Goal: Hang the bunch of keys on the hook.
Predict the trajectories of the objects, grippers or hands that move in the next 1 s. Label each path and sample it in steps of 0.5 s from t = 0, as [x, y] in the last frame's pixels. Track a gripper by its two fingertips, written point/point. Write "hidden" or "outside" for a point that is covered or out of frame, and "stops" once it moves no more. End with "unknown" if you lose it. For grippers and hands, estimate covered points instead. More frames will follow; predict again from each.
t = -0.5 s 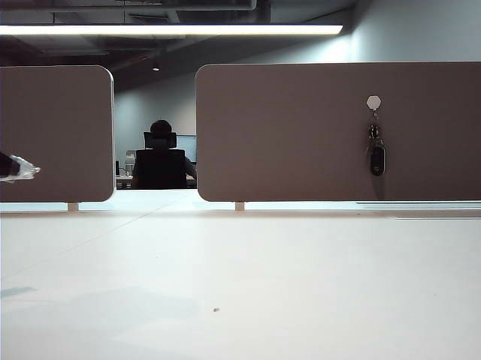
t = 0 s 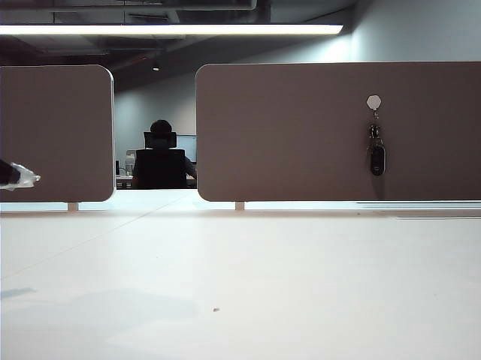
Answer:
robot's left gripper: [15, 178]/[18, 177] outside outside

